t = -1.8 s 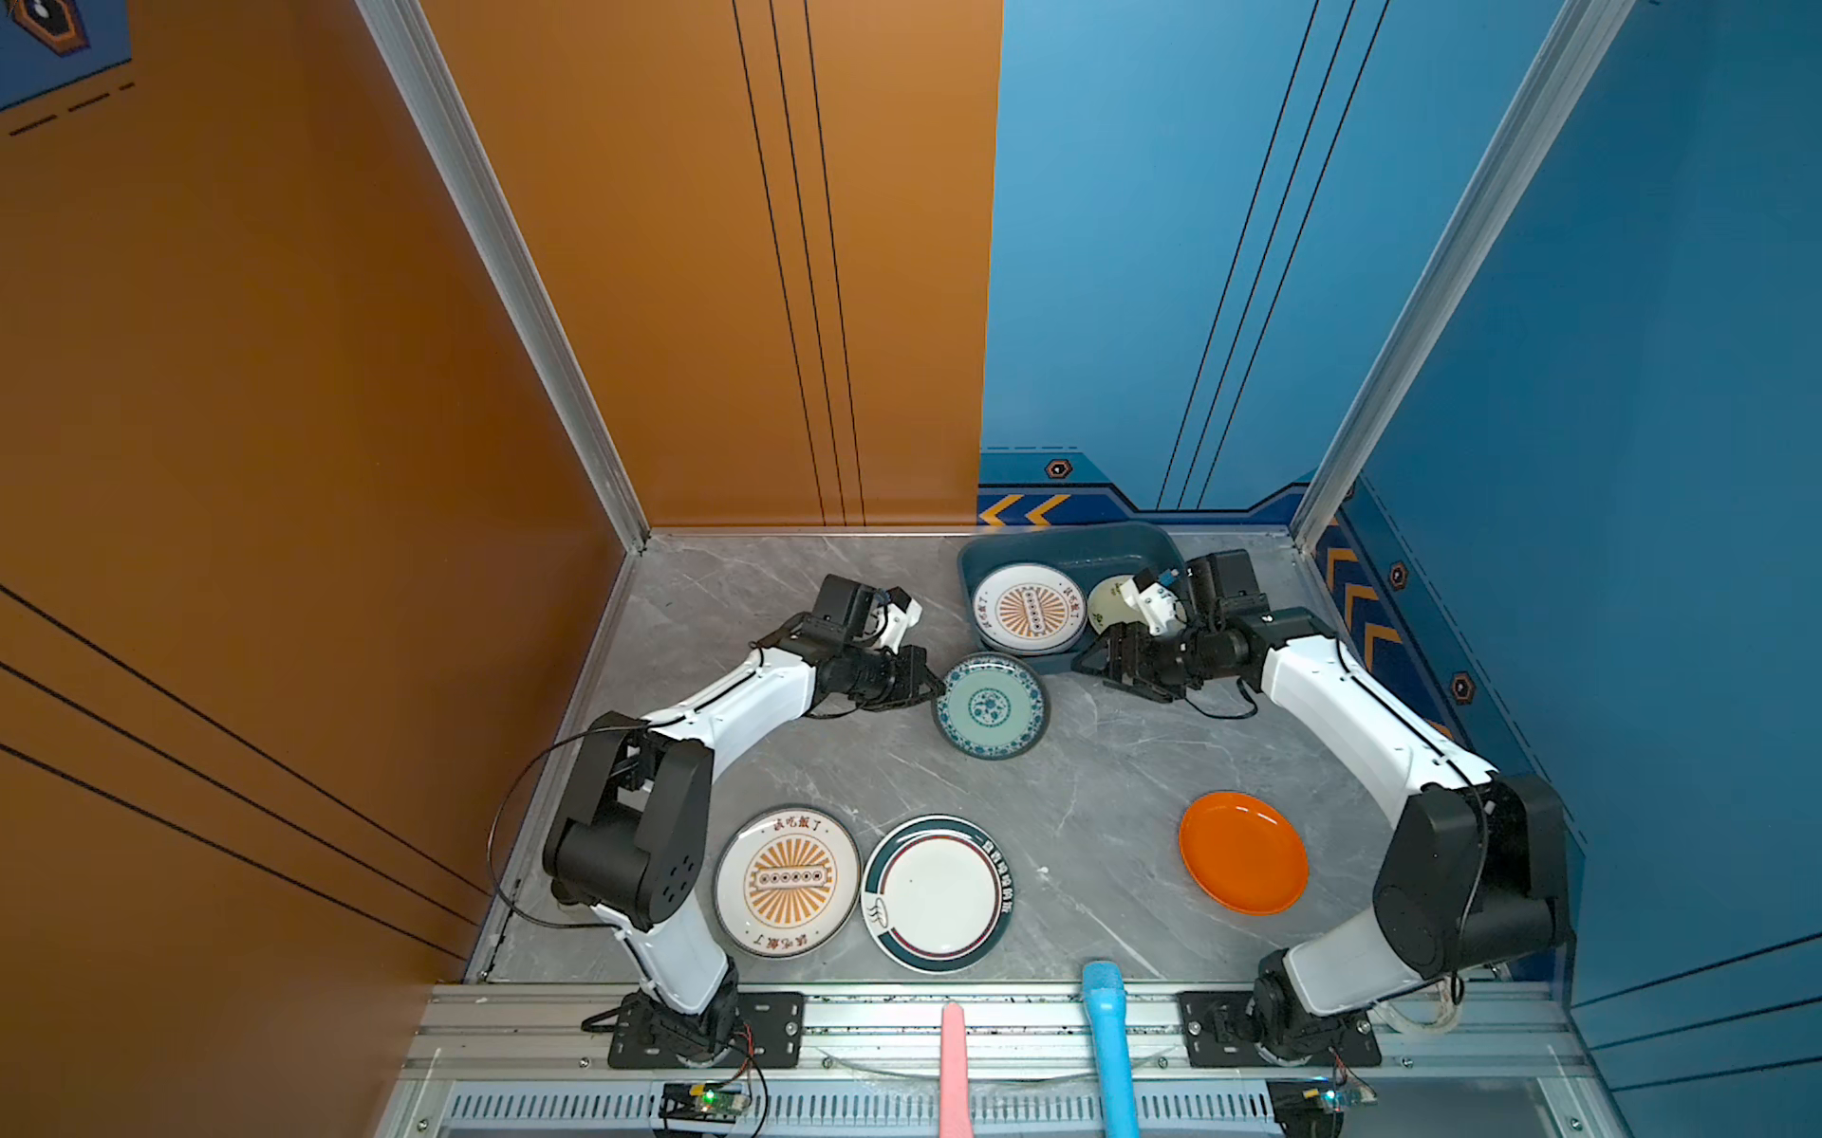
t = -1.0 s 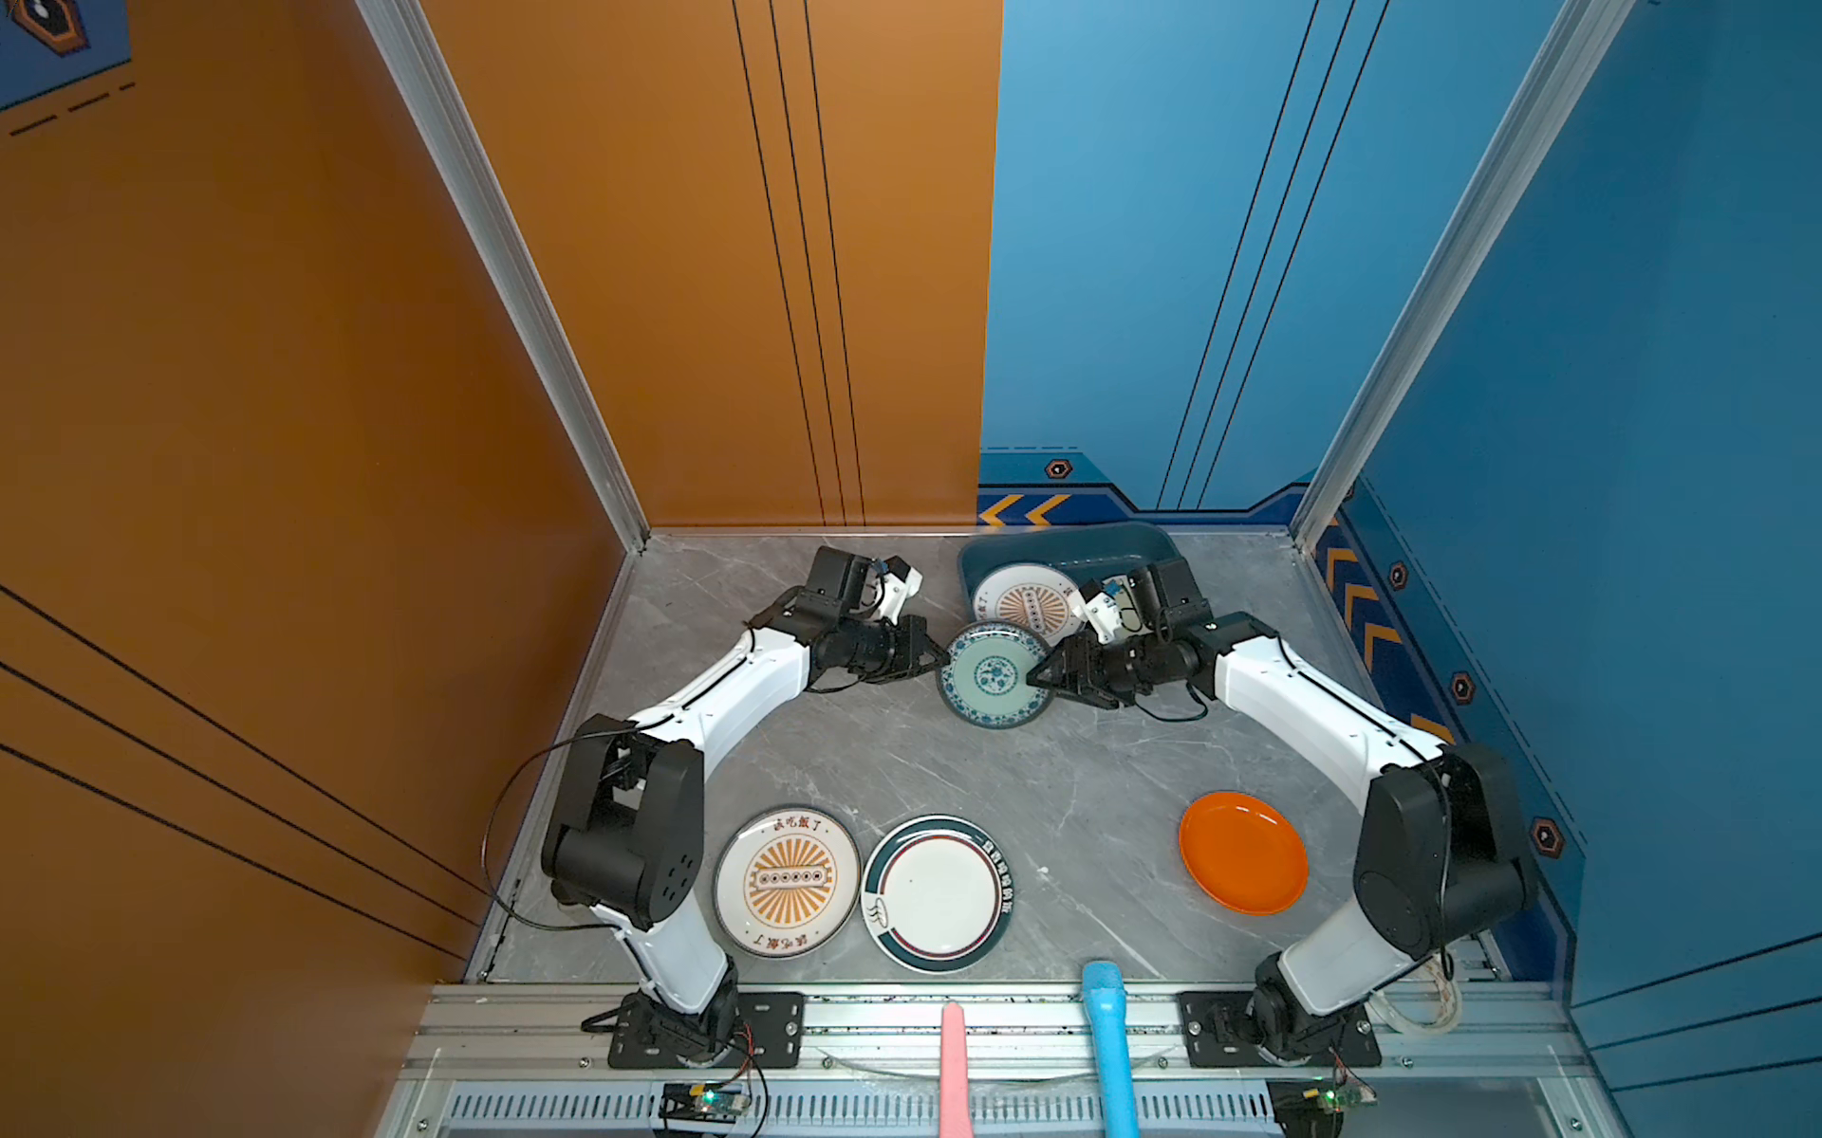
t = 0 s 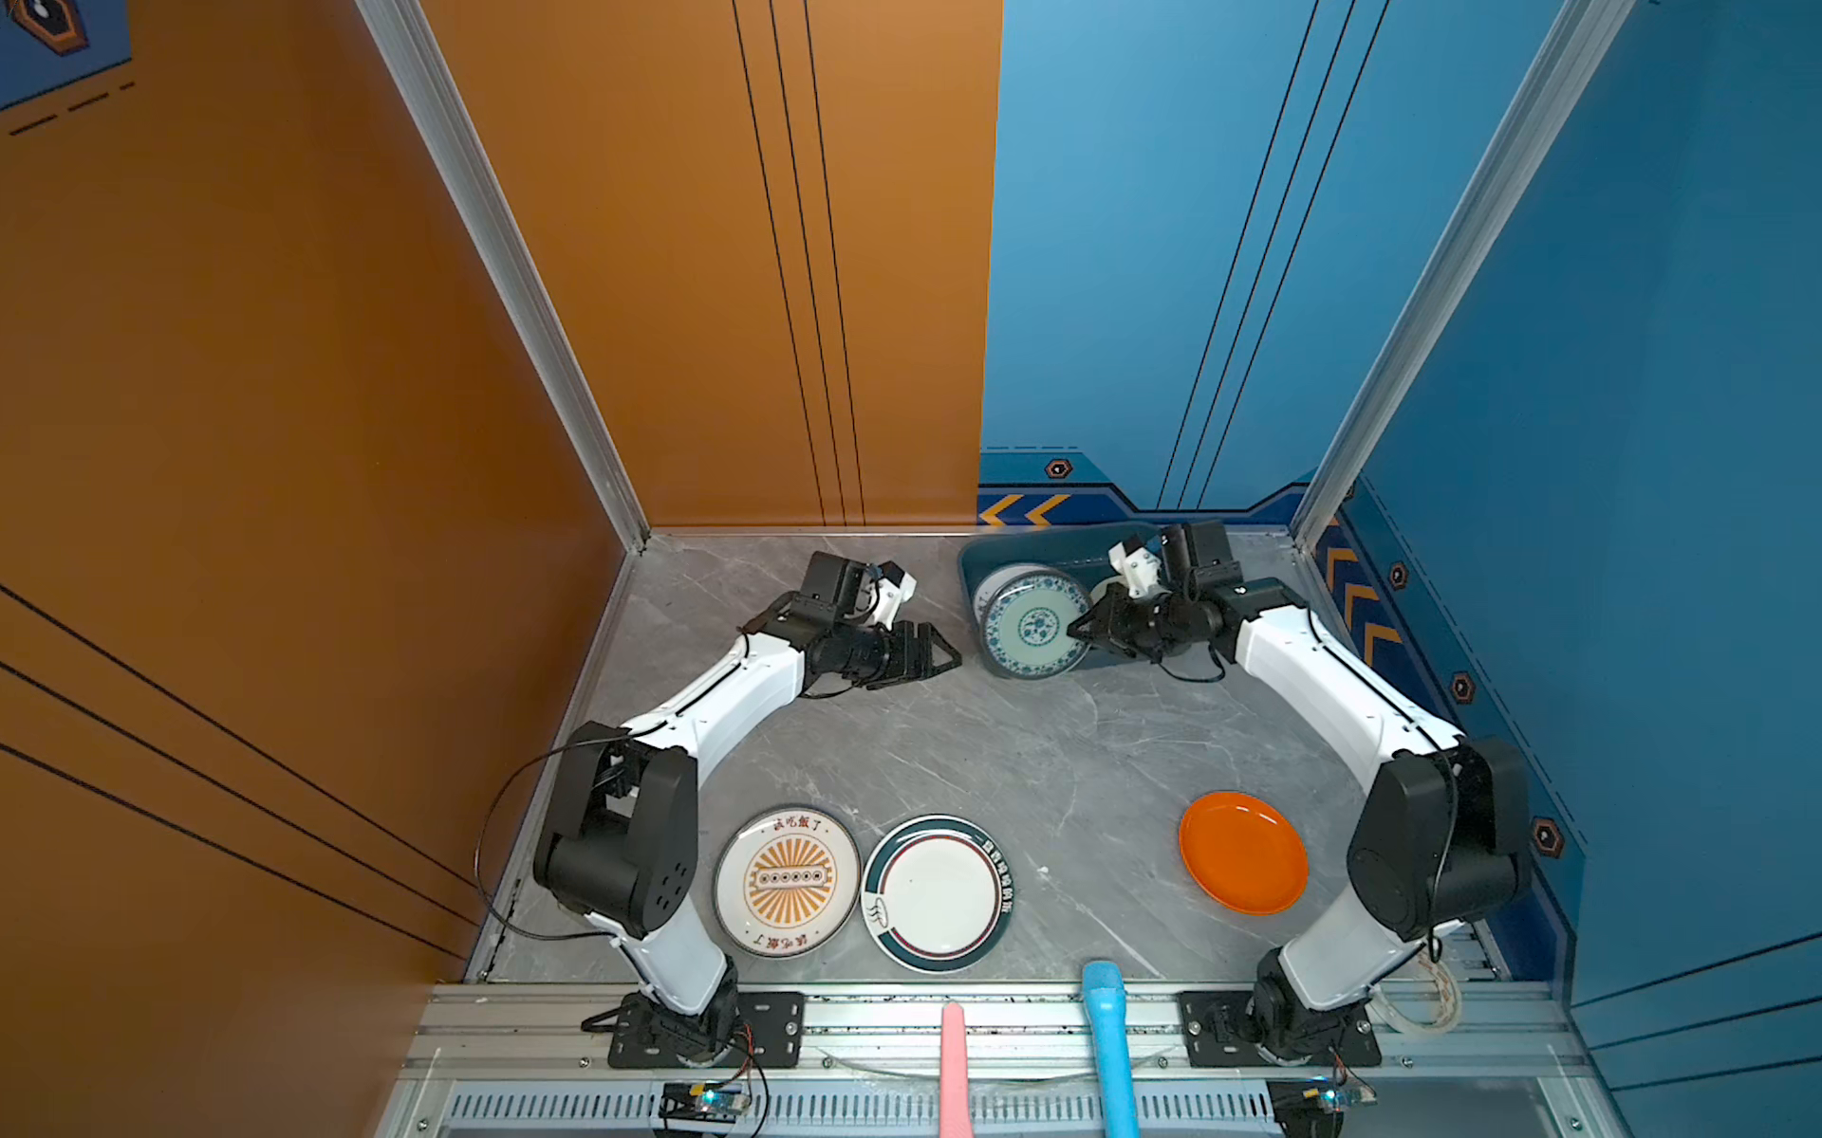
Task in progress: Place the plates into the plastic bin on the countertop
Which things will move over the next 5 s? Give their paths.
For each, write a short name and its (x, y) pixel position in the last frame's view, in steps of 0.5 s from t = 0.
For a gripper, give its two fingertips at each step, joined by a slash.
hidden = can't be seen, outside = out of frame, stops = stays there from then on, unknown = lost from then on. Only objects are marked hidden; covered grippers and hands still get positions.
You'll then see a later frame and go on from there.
small teal patterned plate: (1036, 623) (1115, 580) (1139, 590) (1135, 601) stops
robot's left gripper: (923, 669)/(961, 661) (861, 699)/(913, 684) (839, 694)/(891, 676) (840, 694)/(892, 675) (840, 694)/(892, 676) (844, 695)/(896, 677) (847, 697)/(898, 682) (912, 704)/(966, 704) (1046, 760)/(1099, 780) (1127, 812)/(1176, 833) (1166, 812)/(1204, 825)
robot's right gripper: (1070, 632)/(1073, 634) (1155, 579)/(1159, 581) (1173, 590)/(1177, 592) (1166, 604)/(1170, 606) (1161, 609)/(1168, 613) (1166, 617)/(1184, 625) (1172, 622)/(1192, 630) (1168, 594)/(1203, 607) (1158, 632)/(1203, 648) (1161, 655)/(1204, 672) (1178, 656)/(1220, 676)

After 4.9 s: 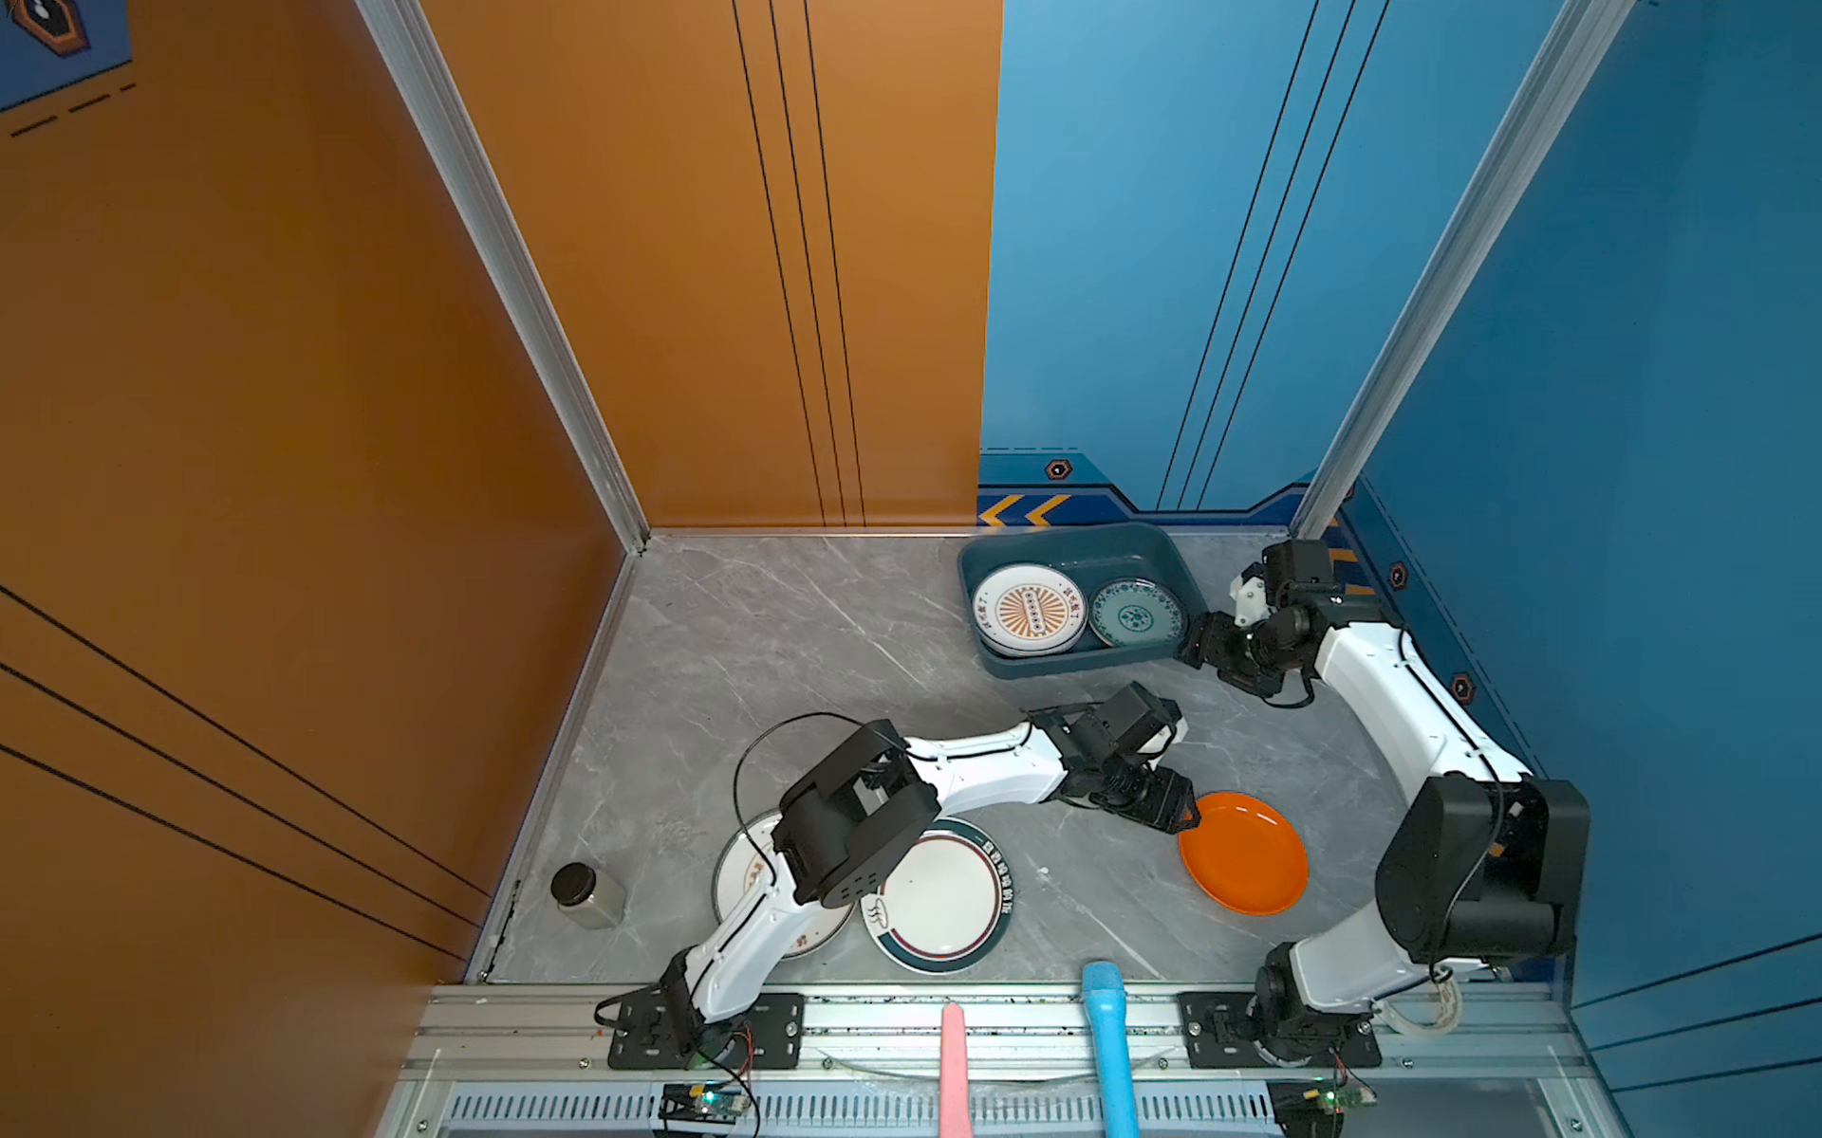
orange plate: (1241, 851) (1241, 851) (1241, 857) (1241, 865) (1190, 843) (1112, 801) (1065, 753) (1017, 704) (1007, 691) stops
robot's left gripper: (1159, 809)/(1201, 823) (1177, 822)/(1204, 830) (1183, 826)/(1197, 830) (1192, 831)/(1195, 832) (1171, 829)/(1174, 830) (1049, 763)/(1052, 763) (963, 698)/(966, 698) (956, 680)/(959, 680) stops
robot's right gripper: (1176, 654)/(1219, 674) (1176, 660)/(1217, 680) (1175, 660)/(1215, 680) (1176, 663)/(1216, 683) (1176, 664)/(1217, 684) (1161, 661)/(1199, 681) (1090, 660)/(1117, 676) (1048, 673)/(1072, 687) (1040, 686)/(1053, 694) stops

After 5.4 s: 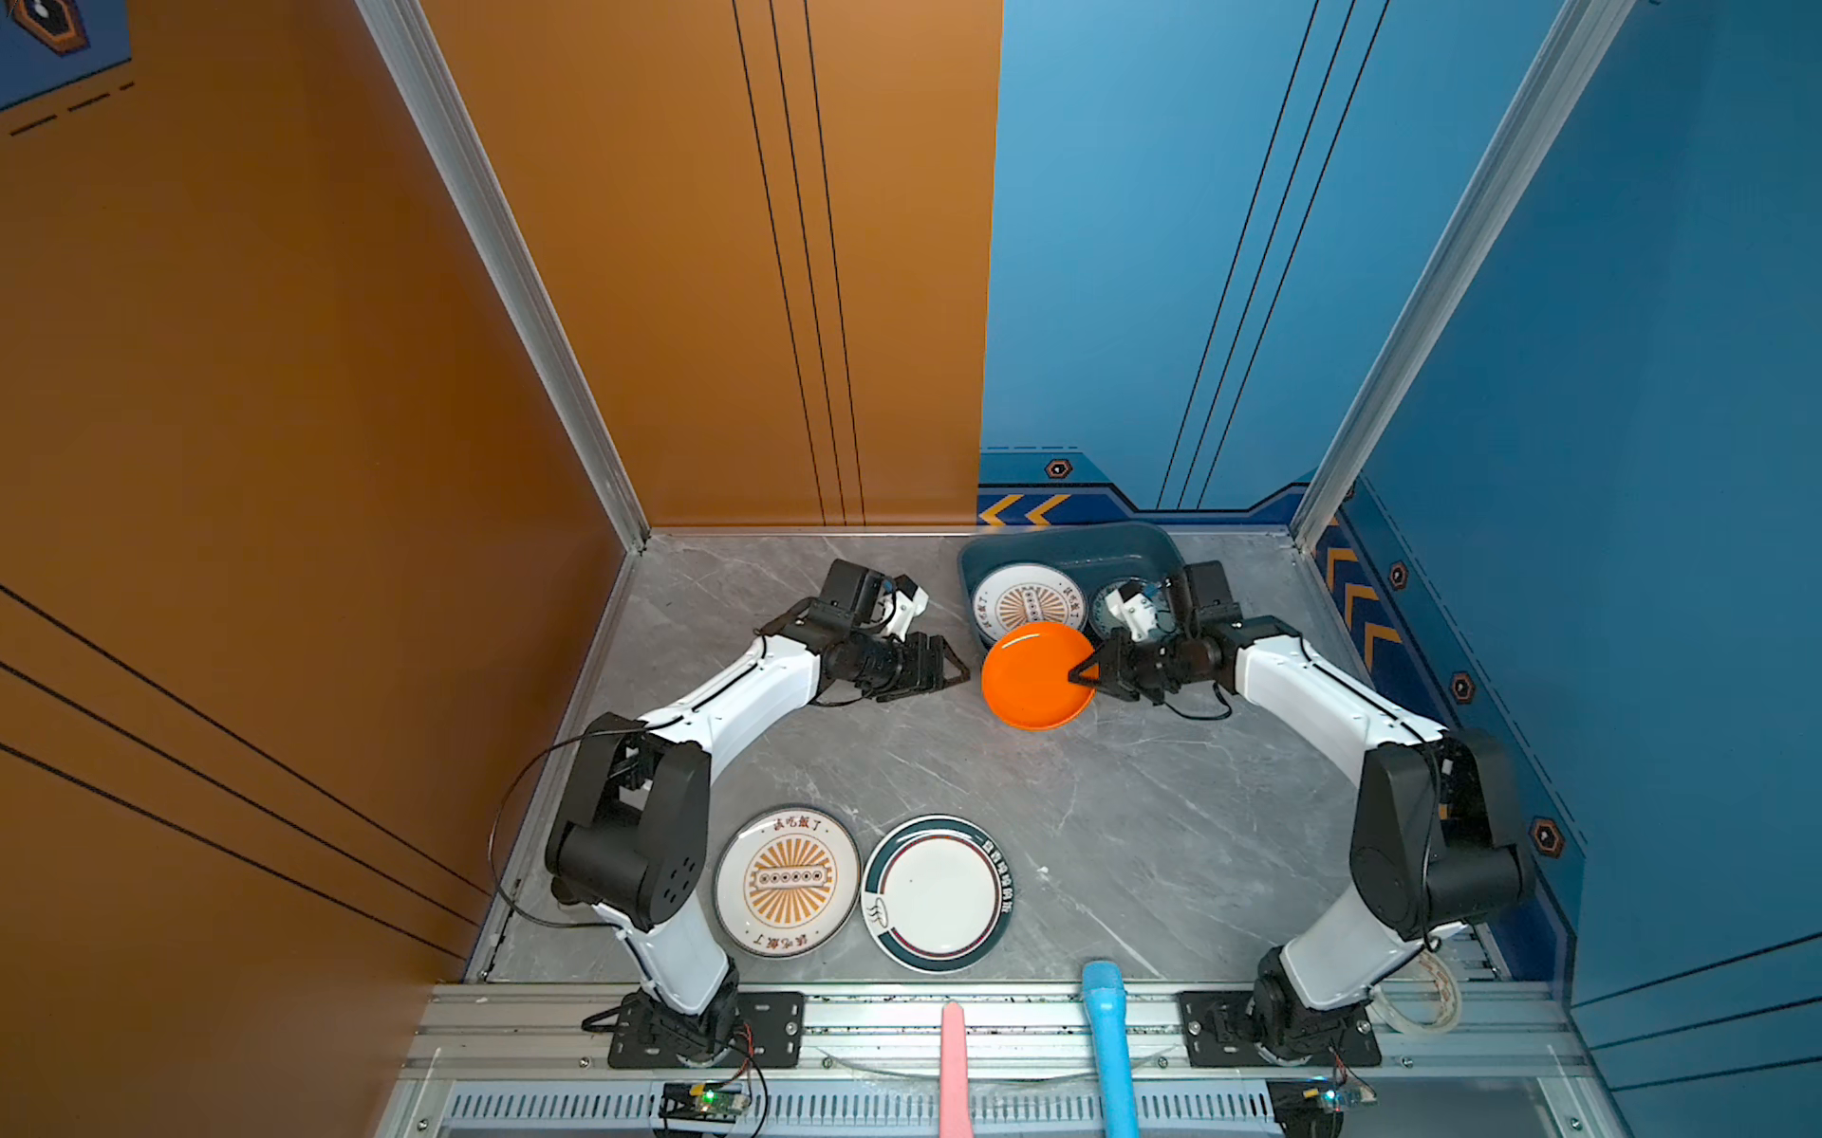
orange plate: (1039, 674) (1133, 589) (1139, 600) stops
robot's left gripper: (931, 684)/(968, 675) (880, 703)/(934, 691) (856, 711)/(909, 697) (855, 708)/(908, 694) (855, 708)/(908, 693) (855, 708)/(908, 693) (850, 704)/(903, 689) (844, 706)/(897, 690) stops
robot's right gripper: (1071, 678)/(1074, 679) (1163, 596)/(1166, 598) (1168, 603)/(1172, 605) (1172, 606)/(1175, 609) (1175, 611)/(1191, 619) (1178, 621)/(1196, 630) (1125, 635)/(1154, 647) (1046, 713)/(1073, 718) (1031, 778)/(1057, 779) (1008, 812)/(1033, 810) (982, 837)/(1004, 833)

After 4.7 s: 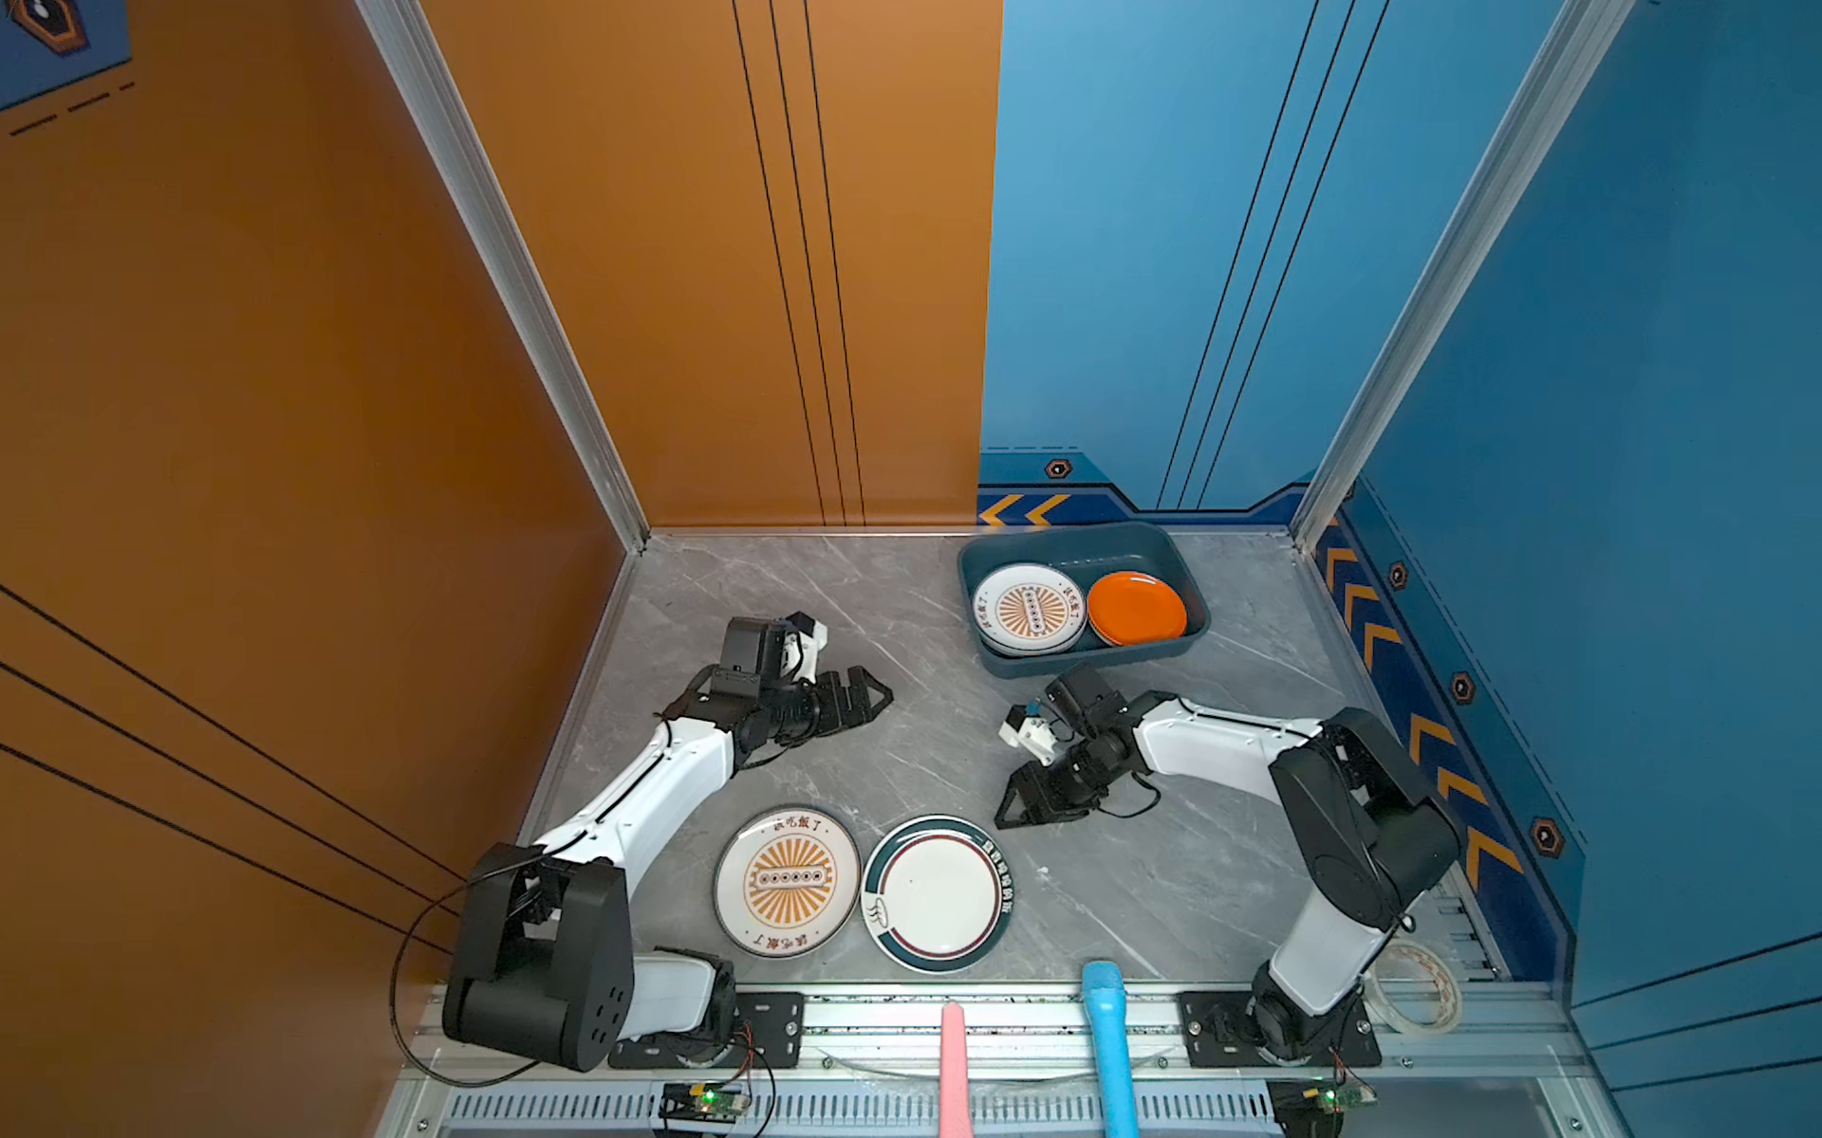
white plate with dark green rim: (937, 893) (937, 893) (937, 893) (937, 887) (968, 836) (995, 761) (996, 729) (994, 719) (997, 716) (1004, 698) (1026, 629)
robot's left gripper: (838, 715)/(890, 696) (837, 714)/(890, 695) (837, 714)/(890, 695) (838, 713)/(890, 694) (843, 713)/(894, 695) (874, 725)/(920, 710) (927, 728)/(943, 723) (934, 719)/(936, 718) (940, 717)/(942, 716) (938, 715)/(946, 712) (904, 721)/(948, 713)
robot's right gripper: (998, 826)/(1023, 822) (977, 846)/(997, 842) (980, 858)/(989, 856) (982, 861)/(984, 861) (1027, 809)/(1029, 810) (1055, 746)/(1056, 746) (1053, 720)/(1055, 721) (1051, 715)/(1052, 715) (1021, 712)/(1032, 718) (1015, 708)/(1017, 710) (1055, 607)/(1058, 610)

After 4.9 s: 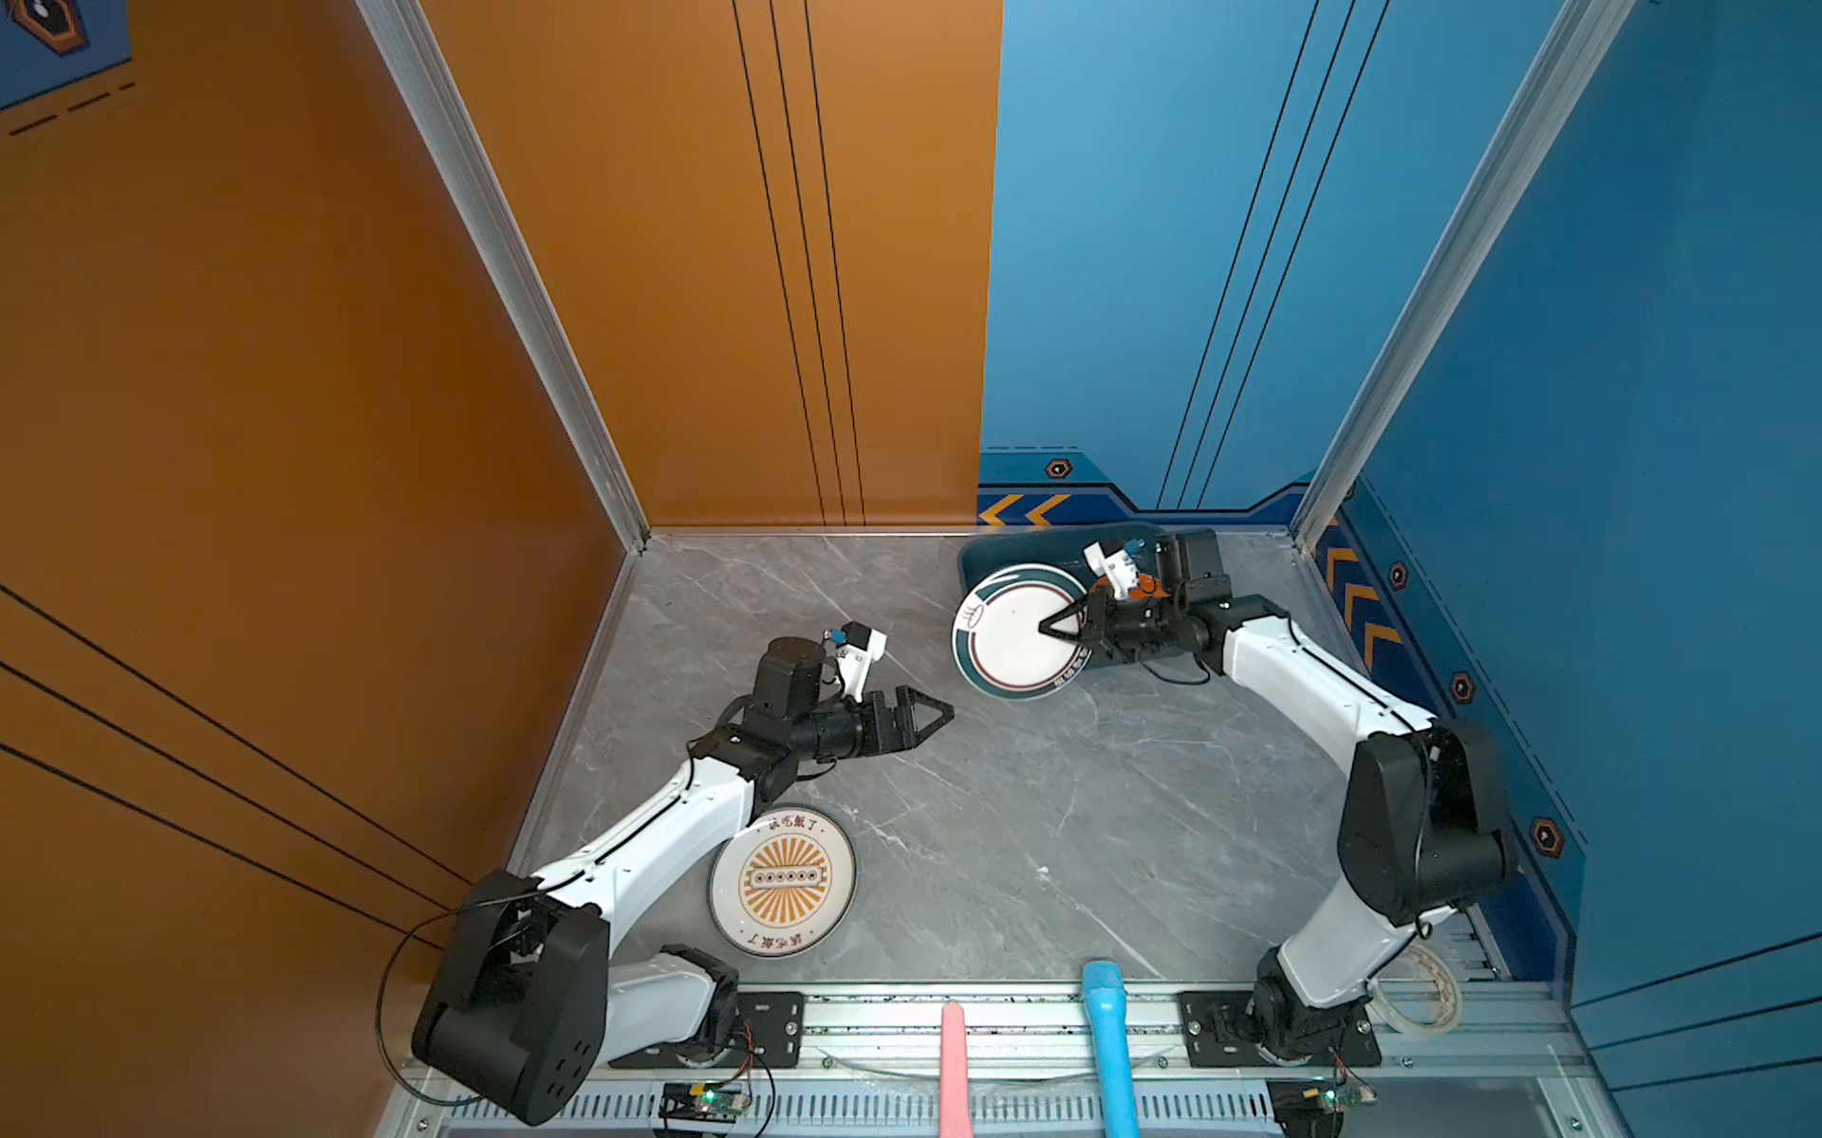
white plate with dark green rim: (1025, 632) (1031, 619) (1038, 607) (1045, 595) (1038, 601) stops
robot's left gripper: (910, 723)/(952, 714) (879, 721)/(926, 711) (867, 719)/(914, 708) (867, 721)/(913, 709) (866, 721)/(912, 709) (866, 721)/(912, 709) (852, 723)/(899, 707) (772, 680)/(818, 651) (757, 687)/(801, 656) stops
robot's right gripper: (1041, 629)/(1044, 632) (1062, 589)/(1066, 593) (1060, 591)/(1064, 595) (1059, 589)/(1067, 595) (1056, 605)/(1076, 618) (1067, 607)/(1092, 617) (1077, 593)/(1103, 601) (969, 642)/(993, 647) (876, 769)/(899, 769) (847, 824)/(868, 824) (831, 849)/(848, 849)

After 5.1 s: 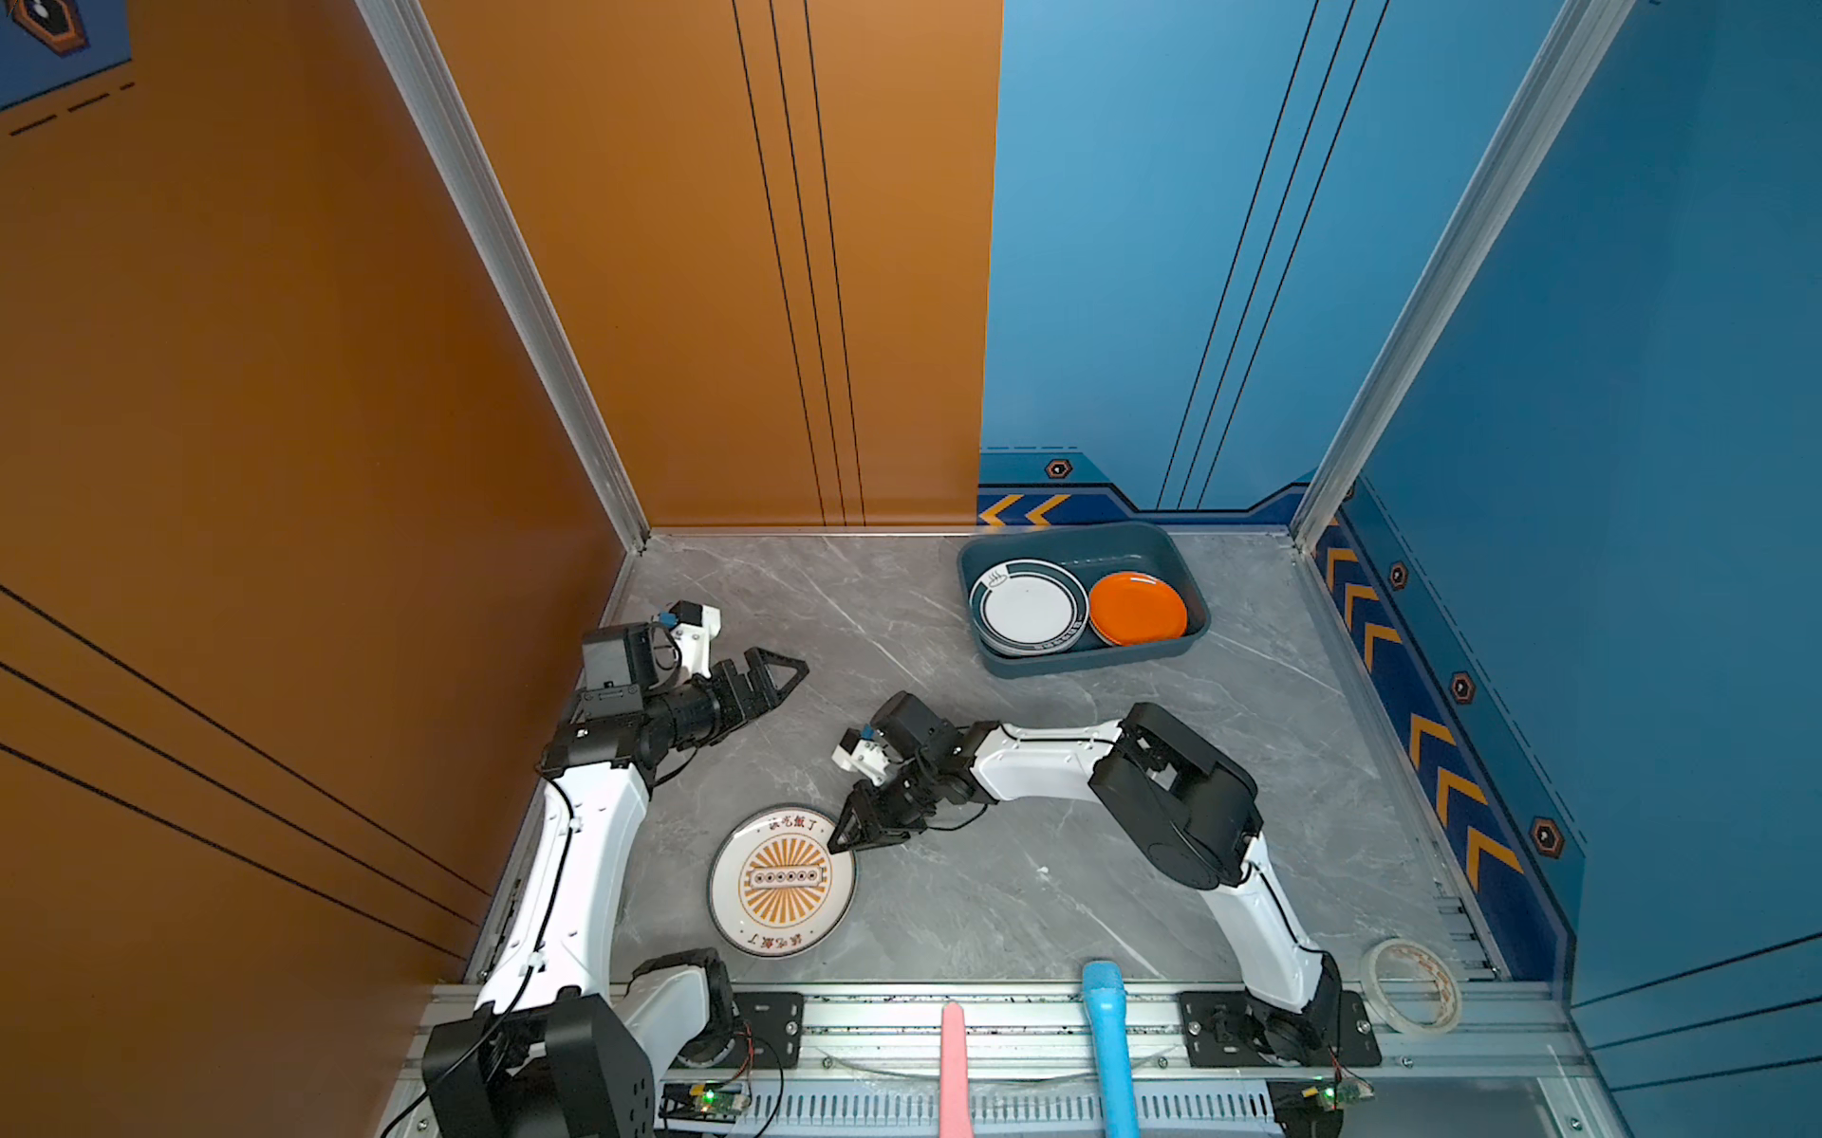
white plate with orange sunburst: (780, 879) (780, 881) (843, 821) (909, 739) (927, 717) (930, 711) (943, 708) (957, 701) (981, 677) (1027, 622) (1040, 612)
robot's left gripper: (762, 697)/(805, 669) (762, 700)/(805, 671) (783, 718)/(828, 690) (812, 755)/(859, 728) (856, 726)/(879, 712) (880, 714)/(886, 710) (896, 708)/(898, 706) (913, 699)/(915, 697) (922, 699)/(930, 694) (902, 723)/(940, 708) (881, 725)/(923, 712)
robot's right gripper: (831, 851)/(844, 851) (834, 855)/(836, 855) (901, 809)/(902, 809) (977, 719)/(978, 720) (985, 718)/(986, 719) (984, 708)/(985, 709) (982, 707)/(991, 713) (978, 693)/(984, 700) (982, 681)/(984, 684) (1050, 608)/(1052, 612) (1070, 593)/(1074, 597)

